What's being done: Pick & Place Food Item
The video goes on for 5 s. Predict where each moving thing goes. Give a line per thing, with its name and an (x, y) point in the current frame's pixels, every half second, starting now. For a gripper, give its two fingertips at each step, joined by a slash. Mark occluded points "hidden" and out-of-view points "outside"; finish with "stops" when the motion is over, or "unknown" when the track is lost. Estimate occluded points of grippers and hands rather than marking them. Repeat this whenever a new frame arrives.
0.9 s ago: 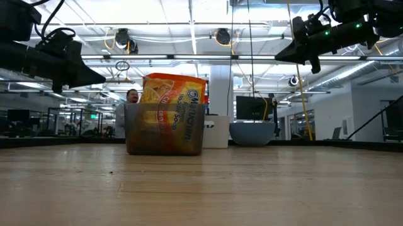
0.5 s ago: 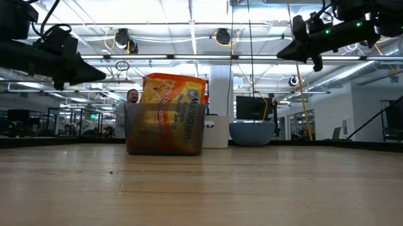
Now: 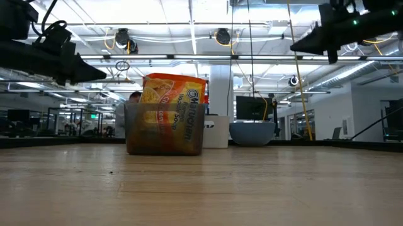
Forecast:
robot's right gripper: (288, 46)/(288, 46) (301, 61)/(301, 61) (306, 74)/(306, 74) (303, 85)/(303, 85) (303, 91)/(303, 91) (303, 95)/(303, 95) stops

